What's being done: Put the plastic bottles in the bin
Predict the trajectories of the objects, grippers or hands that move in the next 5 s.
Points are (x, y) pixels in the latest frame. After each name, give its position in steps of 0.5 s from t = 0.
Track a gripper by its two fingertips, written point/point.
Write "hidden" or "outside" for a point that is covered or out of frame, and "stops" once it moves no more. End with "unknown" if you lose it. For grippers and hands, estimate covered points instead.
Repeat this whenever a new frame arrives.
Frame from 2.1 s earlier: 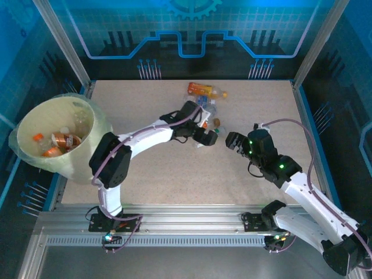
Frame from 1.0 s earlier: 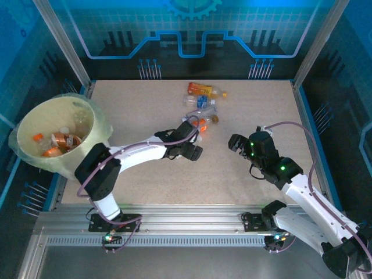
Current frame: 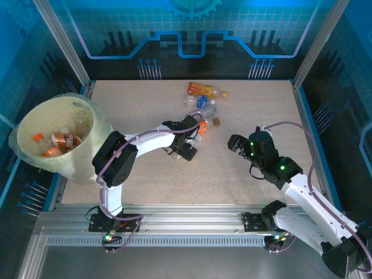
clear bottle with green label: (187, 148) (184, 147) (182, 147) (175, 136) (160, 118) (130, 101) (85, 101) hidden hidden hidden hidden
clear bottle with orange label: (204, 125) (203, 125) (203, 124) (203, 126) (204, 127) (205, 130) (206, 133) stops
robot's left gripper: (173, 144)/(188, 155) (178, 145)/(188, 153) (176, 146)/(185, 151) (170, 139)/(181, 142) (155, 124)/(166, 127) (122, 105)/(137, 106) (67, 103)/(83, 100) (40, 124)/(56, 118) (29, 139)/(51, 125) (38, 131)/(61, 113) (95, 107)/(112, 94)
robot's right gripper: (234, 139)/(252, 148) (228, 139)/(246, 145) (215, 141)/(233, 141) (200, 148)/(217, 140) (194, 146)/(211, 134) (194, 145)/(211, 133) (195, 143)/(212, 131) (192, 140)/(210, 129) (190, 139)/(207, 127) (195, 132)/(215, 126) (210, 129)/(228, 134)

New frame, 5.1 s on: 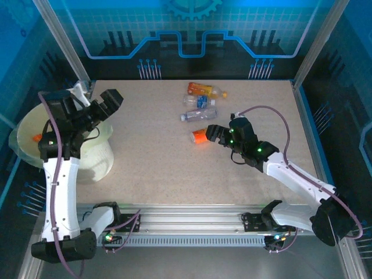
clear bottle with orange label: (206, 134) (206, 134) (206, 135) (208, 138) (213, 141) (218, 142) (217, 141) (207, 138) (202, 135) (192, 124) (166, 115)
robot's left gripper: (105, 107)/(120, 95) (120, 118)/(131, 106) (121, 121)/(132, 110) (125, 123)/(135, 113) (134, 123)/(143, 116) (155, 128)/(165, 125) (182, 136)/(193, 137) (200, 136)/(208, 141) (207, 139)/(211, 142) (194, 128)/(202, 132) (166, 119)/(177, 122)
robot's right gripper: (210, 129)/(229, 135) (218, 124)/(233, 136) (212, 123)/(222, 134) (215, 129)/(221, 140) (219, 134)/(223, 140) (224, 125)/(230, 130) (221, 119)/(226, 121) (207, 112)/(212, 113) (201, 110)/(208, 112) (212, 115)/(230, 116) (212, 127)/(231, 120)

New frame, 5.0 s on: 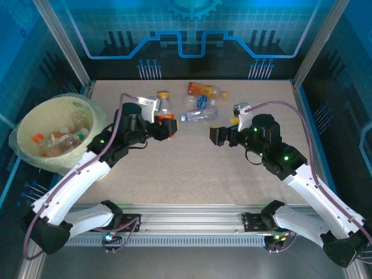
clear bottle with orange label: (166, 115) (130, 115) (94, 114) (58, 114) (63, 120) (66, 124) (67, 126) hidden (67, 126) stops
robot's left gripper: (166, 119)/(177, 122) (111, 103)/(128, 103) (59, 107)/(77, 102) (45, 120)/(60, 112) (51, 122)/(66, 114) (53, 128)/(70, 118) (53, 126)/(74, 111) (90, 108)/(110, 97) (134, 103)/(149, 97) (143, 115)/(156, 109) (140, 118)/(154, 113)
robot's right gripper: (212, 127)/(231, 120) (215, 124)/(235, 121) (217, 121)/(237, 119) (218, 123)/(238, 121) (218, 123)/(237, 121) (218, 122)/(238, 120) (219, 123)/(239, 122) (220, 123)/(240, 123) (218, 125)/(238, 125) (216, 124)/(235, 127) (214, 116)/(232, 121)

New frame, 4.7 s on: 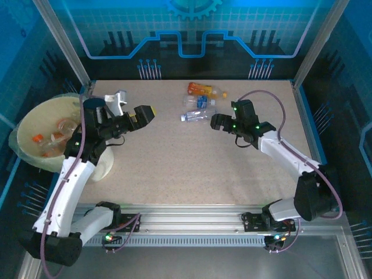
clear unlabelled bottle with white cap: (199, 115) (199, 115) (199, 115) (200, 117) (203, 130) (206, 140) (208, 145) (204, 143) (196, 142) (189, 142) (182, 138)
robot's left gripper: (141, 116)/(155, 111) (139, 120)/(154, 114) (137, 122)/(153, 117) (136, 124)/(152, 119) (136, 125)/(152, 120) (138, 128)/(154, 122) (142, 129)/(157, 124) (157, 135)/(172, 133) (178, 134)/(192, 140) (187, 134)/(196, 139) (185, 131)/(192, 134)
robot's right gripper: (215, 121)/(234, 125) (213, 111)/(230, 118) (208, 108)/(221, 122) (205, 109)/(215, 123) (211, 120)/(219, 130) (216, 125)/(223, 133) (217, 130)/(224, 136) (216, 123)/(222, 128) (199, 115)/(206, 117) (191, 117)/(197, 117) (185, 117)/(199, 119)

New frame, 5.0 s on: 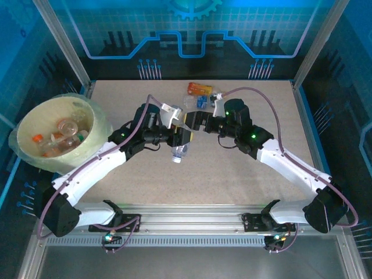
clear unlabelled bottle with white cap: (182, 138) (169, 130) (142, 122) (106, 114) (73, 110) (61, 118) (62, 116) hidden (43, 134) hidden (42, 135)
robot's left gripper: (185, 131)/(192, 135) (167, 124)/(176, 126) (139, 116)/(150, 117) (94, 94)/(109, 91) (52, 103)/(67, 95) (47, 119)/(52, 105) (46, 115)/(51, 100) (35, 121)/(51, 109) (29, 120)/(52, 102) (43, 126)/(64, 108) (68, 113)/(89, 98)
robot's right gripper: (185, 117)/(198, 119) (197, 112)/(213, 114) (207, 112)/(225, 116) (210, 113)/(228, 118) (211, 113)/(228, 118) (211, 113)/(228, 119) (210, 116)/(226, 121) (208, 117)/(225, 123) (207, 118)/(224, 124) (207, 118)/(224, 125) (212, 115)/(230, 122)

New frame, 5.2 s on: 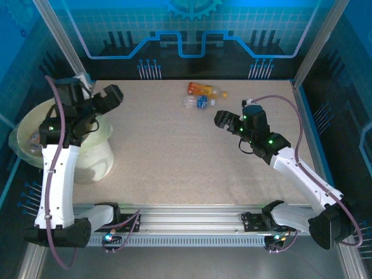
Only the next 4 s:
clear bottle with blue label: (199, 102) (199, 102) (199, 102) (198, 101) (195, 100) (190, 100) (186, 104) (183, 108) (179, 110)
robot's left gripper: (96, 103)/(117, 92) (150, 111)/(168, 102) (149, 115)/(167, 106) (145, 122)/(163, 113) (142, 127)/(161, 119) (142, 128)/(160, 119) (143, 129)/(162, 121) (143, 129)/(161, 121) (140, 129)/(159, 121)
robot's right gripper: (219, 115)/(237, 121) (220, 117)/(240, 114) (211, 108)/(221, 98) (205, 110)/(210, 98) (200, 112)/(202, 101) (196, 111)/(199, 98) (194, 122)/(196, 110) (188, 111)/(191, 98) (182, 119)/(183, 106)

